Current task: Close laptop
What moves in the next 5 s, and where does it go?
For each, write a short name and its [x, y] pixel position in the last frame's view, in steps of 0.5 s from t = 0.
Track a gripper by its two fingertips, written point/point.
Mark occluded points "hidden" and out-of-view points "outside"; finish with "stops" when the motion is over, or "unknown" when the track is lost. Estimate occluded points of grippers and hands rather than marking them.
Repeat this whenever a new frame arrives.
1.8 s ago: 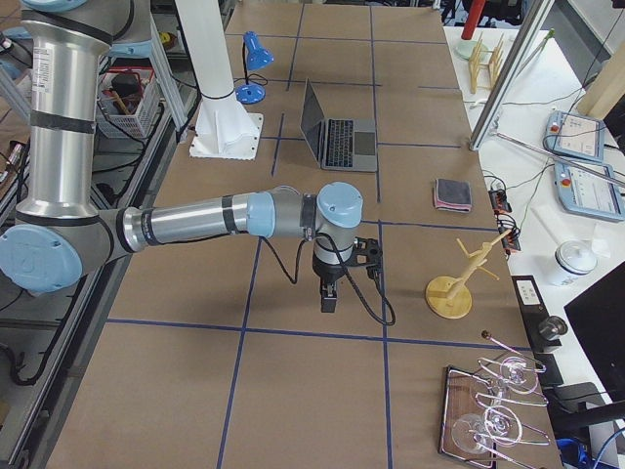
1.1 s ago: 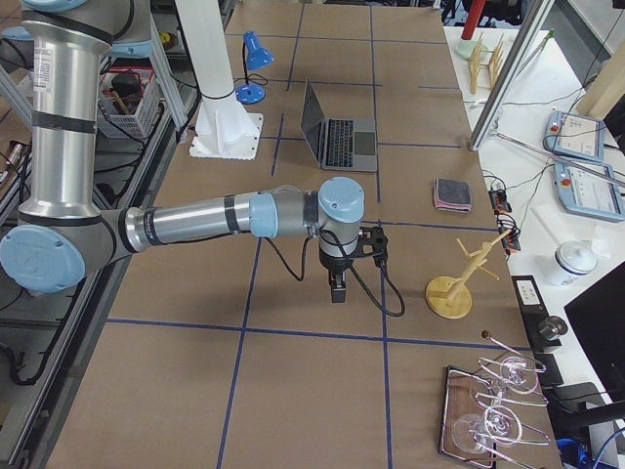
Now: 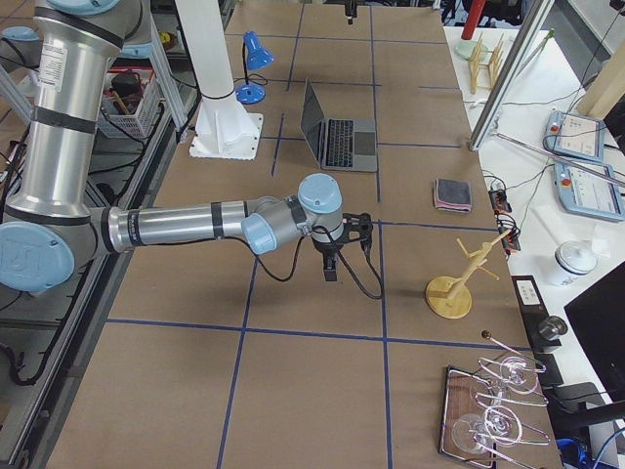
robot's left gripper: [355, 24]/[351, 30] [347, 41]/[343, 44] [337, 52]/[333, 52] [328, 57]/[325, 56] [324, 64]/[321, 63] [317, 74]/[313, 72] [307, 84]/[304, 81] [302, 87]/[302, 87] stops
robot's right gripper: [333, 246]/[333, 276] [324, 222]/[323, 251] [308, 194]/[308, 222] [297, 177]/[299, 204] [296, 166]/[296, 193] [284, 153]/[286, 179] [277, 142]/[279, 162] [280, 140]/[281, 148] [284, 136]/[284, 138] [287, 136]/[287, 136] [289, 129]/[289, 130]

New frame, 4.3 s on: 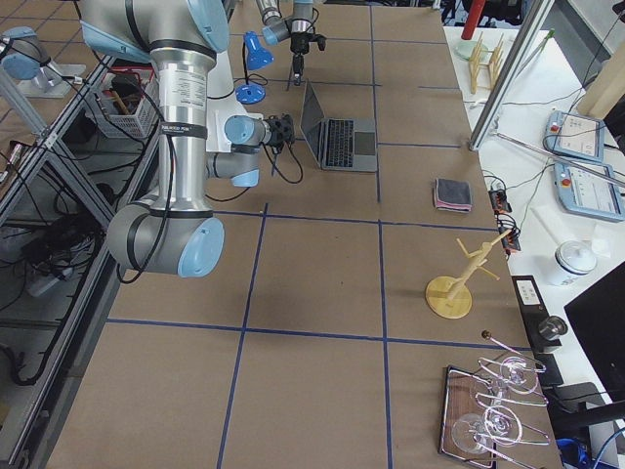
robot's left gripper: [297, 89]/[297, 89] [299, 88]/[299, 88] [300, 89]/[300, 88] [304, 89]/[304, 89] [307, 88]/[307, 88] [308, 88]/[308, 88] [308, 88]/[308, 88] [310, 88]/[310, 88] [312, 90]/[312, 90] [317, 92]/[317, 92] [327, 94]/[327, 94]
robot's right gripper: [285, 136]/[285, 136] [288, 133]/[288, 133] [292, 128]/[292, 129] [299, 130]/[299, 130] [303, 130]/[303, 130] [307, 128]/[307, 128] [313, 127]/[313, 127] [322, 126]/[322, 126] [328, 126]/[328, 127] [334, 125]/[334, 125] [335, 128]/[335, 128]

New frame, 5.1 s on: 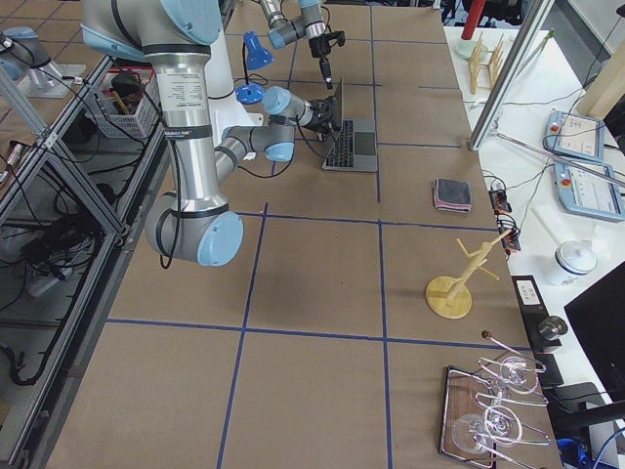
robot's left gripper: [330, 93]/[330, 93] [339, 91]/[340, 91] [343, 96]/[343, 96] [349, 100]/[349, 100] [357, 108]/[357, 108] [365, 117]/[365, 117] [365, 118]/[365, 118] [358, 114]/[361, 116] [347, 87]/[349, 96] [343, 55]/[340, 66] [348, 17]/[343, 26]
robot's right gripper: [335, 129]/[335, 129] [336, 130]/[336, 130] [344, 132]/[344, 132] [355, 136]/[355, 136] [365, 142]/[365, 143] [370, 154]/[370, 154] [369, 153]/[369, 154] [368, 148]/[366, 162] [362, 150]/[360, 170] [357, 176]/[360, 196] [347, 224]/[356, 249]

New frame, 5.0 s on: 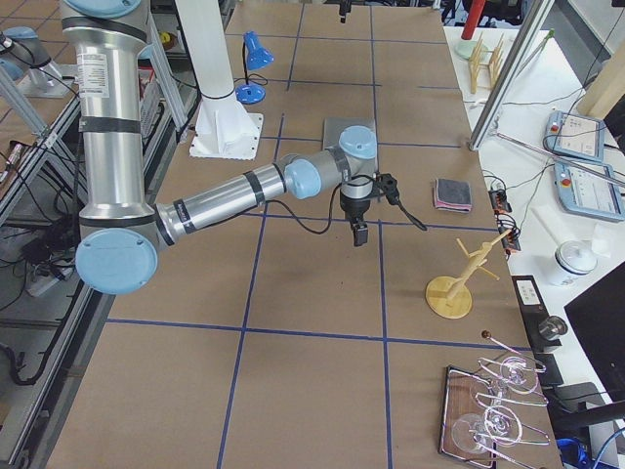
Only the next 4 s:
robot's left gripper: [348, 20]/[343, 29] outside/[341, 2] outside/[331, 1] stops
robot's right gripper: [349, 220]/[357, 245] [323, 269]/[332, 299] [309, 288]/[314, 321] stops

